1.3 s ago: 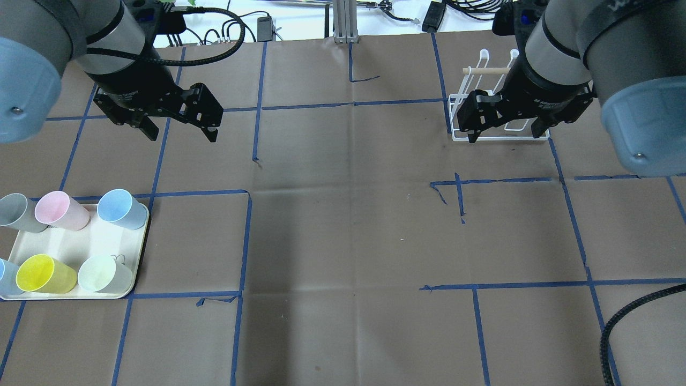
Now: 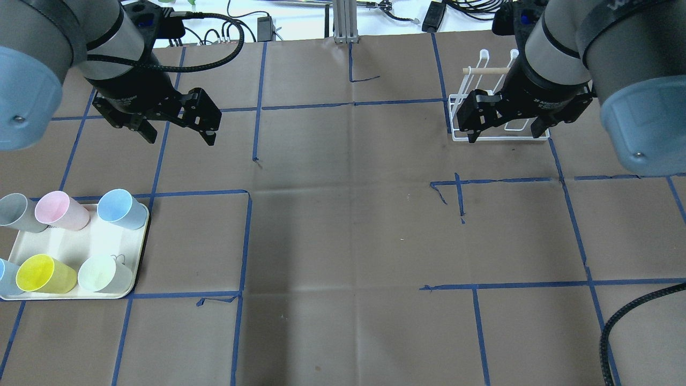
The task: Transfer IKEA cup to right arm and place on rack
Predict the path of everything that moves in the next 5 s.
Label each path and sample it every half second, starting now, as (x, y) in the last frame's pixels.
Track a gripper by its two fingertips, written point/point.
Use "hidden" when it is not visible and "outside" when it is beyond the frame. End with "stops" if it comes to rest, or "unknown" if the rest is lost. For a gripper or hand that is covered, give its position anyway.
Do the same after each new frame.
light blue cup: (122, 210) (122, 210) (122, 210) (122, 210) (122, 210) (122, 210) (120, 216) (116, 221) (99, 205) (92, 153) (130, 105)
robot's left gripper: (157, 139)/(211, 141) (121, 162)/(172, 164) (67, 186)/(115, 186) (75, 188)/(120, 188) (105, 202)/(145, 202) (116, 209)/(155, 209) (120, 214)/(152, 214) (129, 220)/(130, 220) (114, 204)/(115, 204) (92, 148)/(93, 148) (130, 85)/(131, 85)
robot's right gripper: (472, 138)/(529, 134) (471, 138)/(529, 134) (471, 138)/(529, 134) (472, 138)/(529, 134) (472, 138)/(529, 134) (472, 138)/(530, 134) (472, 139)/(529, 135) (465, 135)/(522, 132) (438, 103)/(490, 114) (411, 73)/(445, 111) (400, 78)/(413, 126)

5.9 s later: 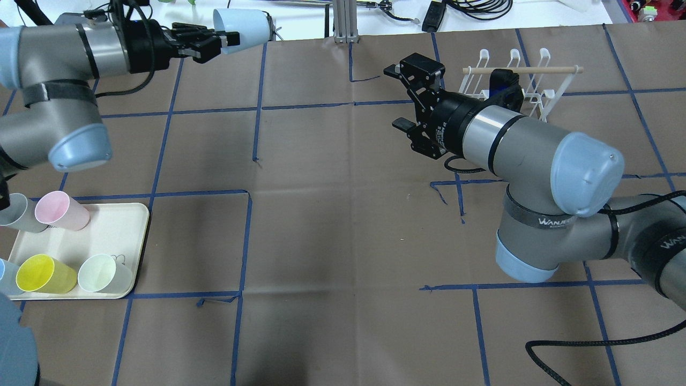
light blue cup: (241, 29) (286, 58) (327, 86) (333, 89) (339, 93) stops
robot's left gripper: (240, 38)/(241, 39) (282, 73)/(282, 74) (322, 102)/(322, 103) (329, 109)/(330, 110) (339, 111)/(339, 112) stops
robot's right gripper: (390, 70)/(396, 118) (404, 53)/(409, 101) (408, 56)/(414, 103) (401, 62)/(405, 109) (389, 68)/(394, 116) (377, 78)/(383, 124) (369, 83)/(375, 130) (356, 75)/(363, 122) (350, 65)/(357, 112) (347, 64)/(353, 111) (346, 71)/(351, 107)

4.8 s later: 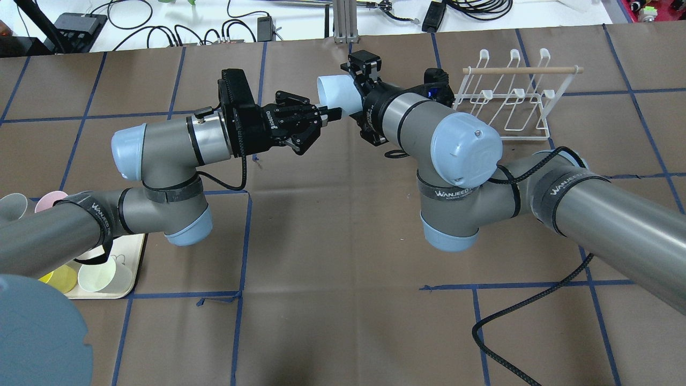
light blue cup: (344, 95) (344, 94) (342, 93) (346, 89) (374, 67) (418, 47) (469, 32) (498, 22) (495, 25) (491, 33) (489, 37)
robot's left gripper: (341, 111)/(341, 111) (341, 110)/(341, 111) (338, 106)/(341, 111) (329, 96)/(341, 114) (290, 77)/(309, 101) (237, 56)/(260, 76) (200, 28)/(231, 32) (205, 50)/(243, 45) (177, 97)/(223, 91) (169, 112)/(219, 108) (172, 139)/(222, 137)
robot's right gripper: (347, 67)/(353, 111) (345, 72)/(350, 104) (344, 71)/(348, 103) (342, 70)/(347, 103) (360, 51)/(364, 83) (420, 18)/(435, 43) (464, 11)/(493, 14) (485, 3)/outside (479, 11)/(507, 5) (474, 21)/(502, 16) (473, 24)/(499, 19)

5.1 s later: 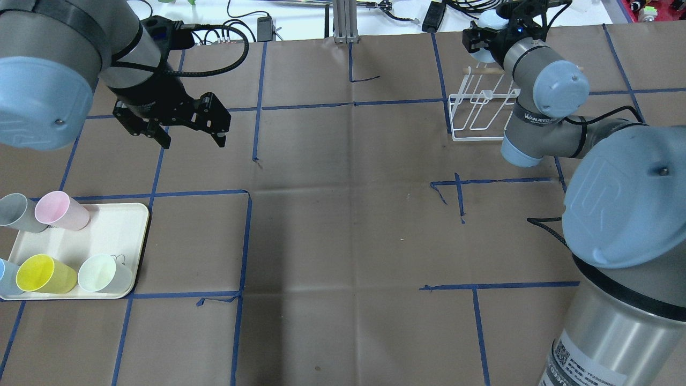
light blue cup: (489, 38) (483, 68) (481, 69) (480, 69) hidden hidden hidden hidden hidden hidden hidden
off-white cup: (105, 274) (105, 274) (105, 274) (105, 274) (105, 274) (105, 274) (105, 274) (103, 275) (98, 272) (82, 230) (57, 154)
robot's left gripper: (170, 146)/(220, 143) (120, 170)/(168, 168) (57, 198)/(106, 197) (54, 228)/(104, 225) (74, 247)/(120, 245) (89, 268)/(132, 264) (93, 275)/(134, 271) (97, 273)/(125, 272) (112, 273)/(113, 273) (95, 243)/(96, 243) (60, 151)/(61, 152)
robot's right gripper: (472, 24)/(500, 19) (468, 24)/(506, 19) (467, 8)/(507, 2) outside (409, 1)/(436, 32) (396, 4)/(409, 47) outside/(408, 42) stops

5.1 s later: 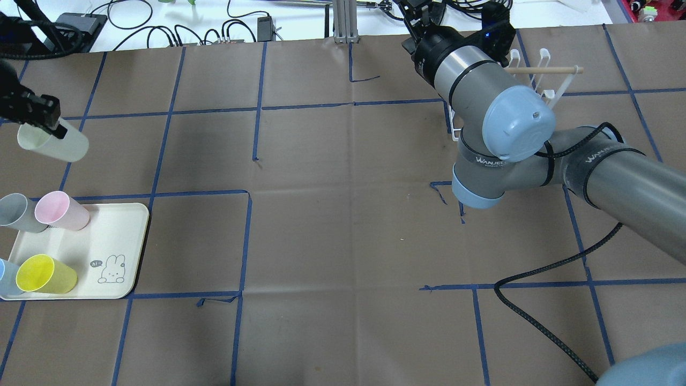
off-white cup: (53, 140) (120, 63) (186, 19) (244, 23) (294, 33) (314, 60) (325, 65) (331, 60) stops
robot's left gripper: (62, 134)/(63, 134) (123, 57)/(124, 57) (183, 22)/(183, 23) (249, 30)/(249, 30) (285, 44)/(285, 45) (309, 84)/(309, 85) (318, 83)/(319, 83) (326, 72)/(326, 72) stops
robot's right gripper: outside/(406, 40) outside/(406, 40) outside/(405, 45) (397, 3)/(407, 48) (398, 6)/(409, 50) (400, 3)/(410, 48) (401, 3)/(411, 48) (398, 13)/(408, 56) (390, 30)/(392, 76) (375, 35)/(375, 82) (360, 30)/(361, 77)

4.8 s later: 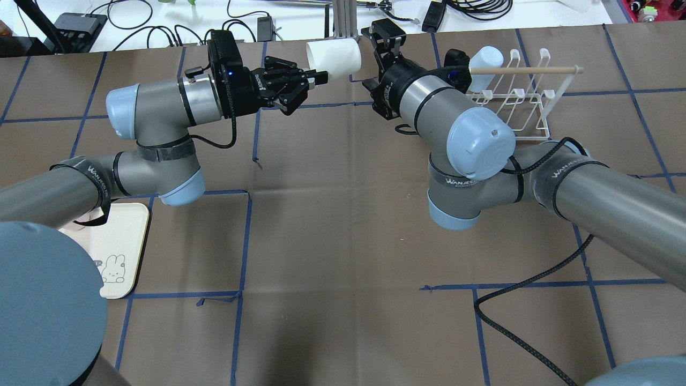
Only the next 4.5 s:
off-white cup: (333, 59) (333, 59) (333, 59) (333, 59) (333, 59) (333, 59) (332, 59) (333, 51) (367, 38) (419, 23)
robot's left gripper: (327, 75)/(327, 75) (327, 75)/(328, 76) (327, 75)/(328, 76) (327, 75)/(328, 76) (327, 75)/(328, 75) (327, 74)/(328, 75) (323, 67)/(330, 78) (305, 55)/(321, 84) (260, 41)/(279, 66) (222, 10)/(249, 24)
robot's right gripper: (366, 32)/(367, 79) (352, 31)/(355, 77) (344, 27)/(347, 73) (337, 29)/(340, 75) (336, 34)/(339, 75) (334, 37)/(337, 70) (333, 37)/(336, 70) (333, 31)/(336, 64) (356, 10)/(357, 45) outside/(422, 23)

